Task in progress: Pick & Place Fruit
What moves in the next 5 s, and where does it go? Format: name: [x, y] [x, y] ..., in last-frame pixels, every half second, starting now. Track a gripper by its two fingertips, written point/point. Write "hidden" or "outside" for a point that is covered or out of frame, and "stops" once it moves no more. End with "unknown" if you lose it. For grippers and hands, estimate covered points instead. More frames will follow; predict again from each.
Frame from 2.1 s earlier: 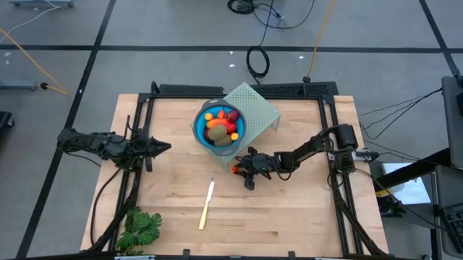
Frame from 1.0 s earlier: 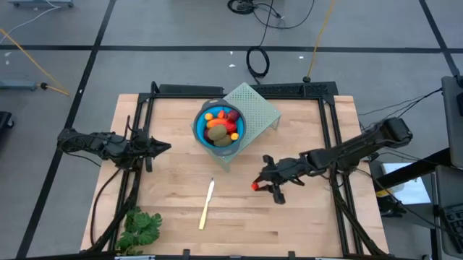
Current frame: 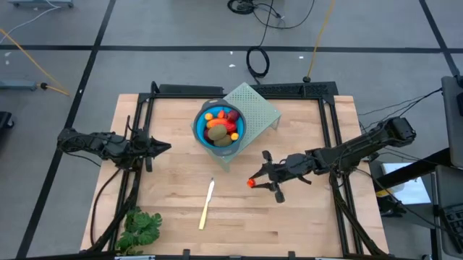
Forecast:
small red tomato: [251, 183] [247, 161] [242, 139] [239, 120] [235, 123] [231, 131] stops
right gripper: [250, 178]/[251, 187] [246, 156]/[247, 165] [243, 135]/[243, 144] [241, 117]/[240, 126] [237, 119]/[237, 128] [233, 127]/[232, 135] [234, 127]/[233, 136] [235, 126]/[233, 136] [235, 127]/[234, 136] [235, 134]/[235, 139] [237, 144]/[237, 146]

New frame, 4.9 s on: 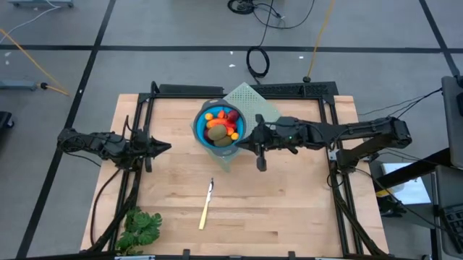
left gripper: [171, 144]/[171, 147] [171, 144]/[171, 147] [177, 145]/[177, 148] [183, 147]/[183, 149] [189, 151]/[189, 153] [191, 159]/[192, 161] [194, 167]/[195, 169] [196, 182]/[196, 184] [196, 194]/[197, 197] [196, 200]/[199, 205] [197, 203]/[205, 210]
right gripper: [235, 143]/[235, 145] [247, 148]/[247, 151] [266, 148]/[266, 150] [287, 146]/[287, 148] [299, 146]/[299, 148] [298, 147]/[298, 149] [296, 148]/[296, 150] [293, 150]/[294, 152] stops

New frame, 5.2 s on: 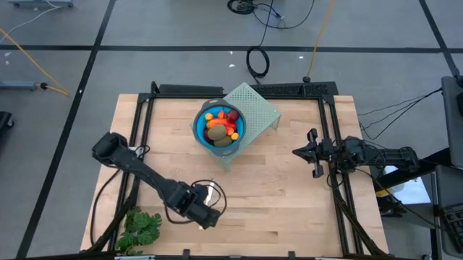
knife with pale yellow handle: [207, 204] [207, 204] [207, 204] [207, 204] [207, 204] [207, 204] [211, 205] [211, 205] [215, 205] [230, 200] [244, 195]
left gripper: [198, 204]/[207, 212] [198, 207]/[210, 215] [198, 206]/[211, 214] [198, 208]/[211, 217] [199, 210]/[211, 219] [198, 212]/[209, 220] [203, 216]/[206, 218] [203, 216]/[206, 218] [207, 217]/[211, 219] [223, 214]/[226, 216] [239, 211]/[242, 213]
right gripper: [292, 150]/[292, 152] [292, 150]/[293, 152] [292, 150]/[293, 152] [292, 150]/[293, 152] [292, 150]/[293, 152] [292, 150]/[293, 152] [292, 150]/[293, 152] [293, 150]/[293, 153] [294, 152]/[294, 154] [296, 155]/[296, 157] [298, 159]/[298, 161]

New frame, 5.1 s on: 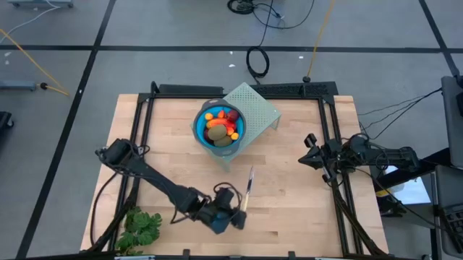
knife with pale yellow handle: [247, 194] [256, 180] [264, 166] [266, 159] [264, 156] [262, 153] [261, 150] [263, 148] stops
left gripper: [242, 210]/[245, 212] [253, 198]/[256, 200] [264, 186]/[266, 188] [267, 179]/[269, 181] [265, 176]/[268, 178] [262, 172]/[265, 173] [259, 167]/[263, 169] [261, 162]/[265, 164] [262, 159]/[266, 160] stops
right gripper: [298, 160]/[298, 162] [296, 165]/[296, 167] [294, 171]/[294, 173] [288, 171]/[290, 175] [279, 168]/[283, 174] [274, 163]/[278, 170] [272, 158]/[274, 165] [273, 153]/[274, 161] [275, 148]/[274, 157] [276, 144]/[275, 153] [276, 144]/[275, 152]

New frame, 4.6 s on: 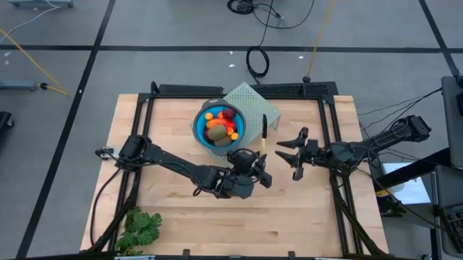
knife with pale yellow handle: [263, 143] [263, 144] [264, 146] [267, 149] [271, 149] [272, 147] [273, 146] [273, 145] [275, 144] [276, 143] [272, 132]
left gripper: [262, 155]/[265, 157] [262, 156]/[265, 158] [262, 158]/[266, 159] [265, 159]/[268, 161] [268, 159]/[271, 161] [269, 157]/[273, 160] [269, 156]/[275, 160] [269, 155]/[277, 160] [271, 161]/[278, 166] [273, 168]/[280, 174] [272, 179]/[279, 185]
right gripper: [276, 143]/[275, 152] [275, 144]/[274, 153] [274, 144]/[273, 156] [271, 145]/[270, 159] [268, 145]/[267, 158] [267, 146]/[266, 157] [267, 148]/[267, 156] [268, 151]/[268, 155] [271, 154]/[271, 157] [275, 157]/[276, 160] [272, 145]/[272, 148]

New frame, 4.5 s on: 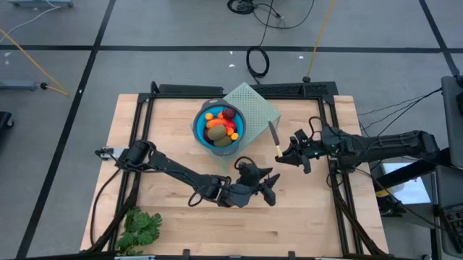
knife with pale yellow handle: [276, 143] [272, 132] [267, 120] [263, 109] [257, 109] [254, 106] stops
left gripper: [273, 168]/[280, 174] [272, 179]/[279, 185] [271, 189]/[277, 196] [270, 199]/[276, 207] [259, 191]/[265, 199] [246, 182]/[253, 190] [241, 177]/[247, 185] [241, 176]/[248, 184] [242, 174]/[249, 182] [244, 174]/[251, 182] [247, 173]/[254, 181]
right gripper: [275, 157]/[276, 160] [272, 145]/[272, 148] [268, 133]/[269, 136] [265, 121]/[265, 124] [260, 119]/[260, 122] [257, 117]/[257, 119] stops

